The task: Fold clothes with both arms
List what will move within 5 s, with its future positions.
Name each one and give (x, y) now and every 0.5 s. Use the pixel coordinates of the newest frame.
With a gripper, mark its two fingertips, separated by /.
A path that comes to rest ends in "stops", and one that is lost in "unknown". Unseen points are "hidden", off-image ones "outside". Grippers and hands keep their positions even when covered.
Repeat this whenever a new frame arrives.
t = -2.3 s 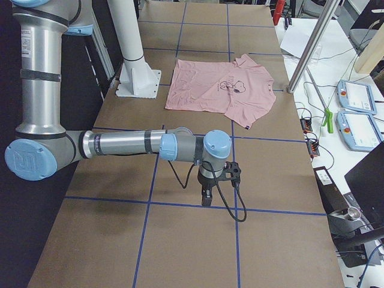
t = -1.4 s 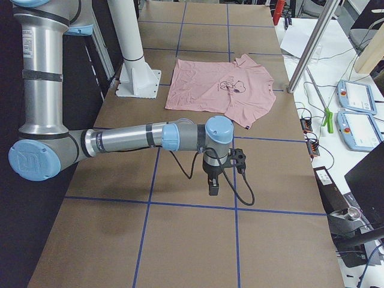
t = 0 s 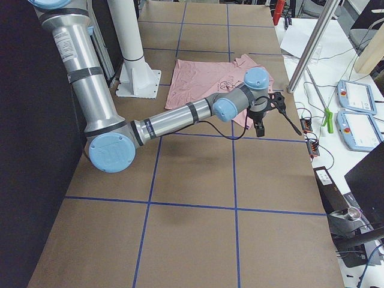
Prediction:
robot's right gripper: (254, 118)/(259, 134) (251, 112)/(253, 122) (245, 119)/(246, 127) (244, 122)/(245, 129) (246, 121)/(247, 128) (247, 122)/(248, 129) (246, 124)/(247, 130) (247, 124)/(247, 128) (248, 119)/(248, 120) (241, 98)/(241, 98) (241, 96)/(241, 97)

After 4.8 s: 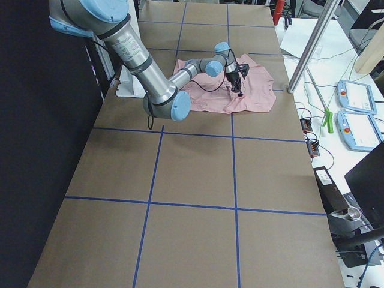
robot's left gripper: outside outside outside outside/(233, 1) (241, 13)/(239, 17) (250, 34)/(250, 38) (248, 49)/(249, 53) (246, 52)/(247, 56) (245, 53)/(245, 57) stops
robot's right gripper: (240, 96)/(240, 96) (242, 96)/(242, 96) (244, 91)/(244, 93) (253, 80)/(252, 89) (263, 91)/(266, 104) (262, 100)/(267, 114) stops

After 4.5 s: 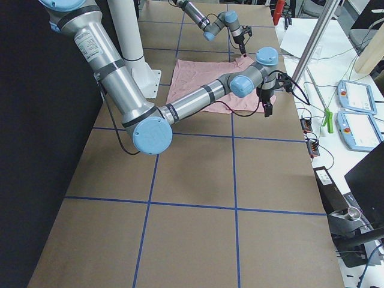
robot's left gripper: (245, 54)/(245, 58) (245, 56)/(245, 56) (247, 55)/(247, 56) (251, 58)/(251, 59) (250, 68)/(250, 68) (247, 63)/(247, 68) (229, 48)/(228, 54) (202, 49)/(201, 53) (181, 57)/(182, 62) (178, 59)/(178, 63) (178, 60)/(178, 64)
robot's right gripper: (262, 102)/(267, 116) (262, 102)/(267, 116) (262, 102)/(267, 116) (262, 103)/(267, 117) (262, 103)/(266, 117) (257, 98)/(262, 112) (227, 87)/(226, 100) (189, 86)/(186, 96) (178, 85)/(174, 94) stops

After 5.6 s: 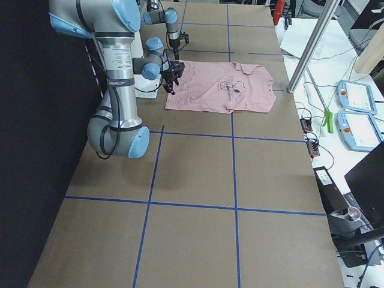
robot's right gripper: (177, 85)/(174, 94) (177, 85)/(174, 94) (177, 87)/(173, 96) (175, 98)/(172, 103) (172, 100)/(170, 106) (171, 103)/(168, 109) (169, 105)/(167, 110) (168, 105)/(166, 110) (167, 105)/(165, 110) (167, 105)/(165, 110) (167, 107)/(167, 107)

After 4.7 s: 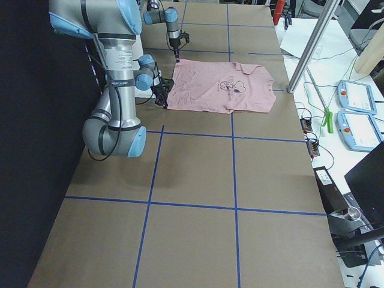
pink t-shirt: (220, 87) (220, 86) (217, 84) (213, 81) (221, 84) (226, 86) (228, 87) stops
robot's left gripper: (178, 63)/(178, 63) (178, 63)/(178, 63) (174, 52)/(174, 52) (175, 33)/(175, 34) (203, 37)/(203, 37) (223, 39)/(223, 39) (230, 46)/(230, 46) (236, 53)/(236, 53) (238, 56)/(238, 56) stops
robot's right gripper: (167, 106)/(166, 109) (168, 106)/(168, 106) (168, 91)/(167, 91) (163, 72)/(163, 72) (187, 73)/(187, 73) (220, 82)/(220, 82) (237, 89)/(237, 89) (247, 96)/(247, 96) (251, 99)/(251, 99) (253, 103)/(253, 103) (252, 103)/(252, 105)

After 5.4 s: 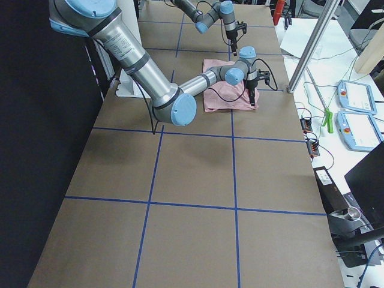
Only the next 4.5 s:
pink t-shirt: (230, 86) (230, 86) (230, 86) (230, 86) (230, 86) (231, 83) (234, 79) (237, 75) (241, 73) (245, 70)
robot's left gripper: (236, 51)/(235, 56) (215, 46)/(214, 51) (206, 57)/(207, 60) (207, 60)/(208, 63) (208, 61)/(208, 64) (208, 63)/(208, 63) (220, 53)/(220, 54) (245, 46)/(245, 46) (260, 40)/(260, 41) (261, 33)/(260, 39)
robot's right gripper: (252, 98)/(253, 106) (241, 100)/(243, 112) (237, 100)/(239, 112) (237, 100)/(238, 112) (237, 100)/(238, 112) (237, 100)/(239, 112) (237, 99)/(239, 111) (237, 100)/(239, 111) (239, 99)/(240, 111) (249, 85)/(248, 94)

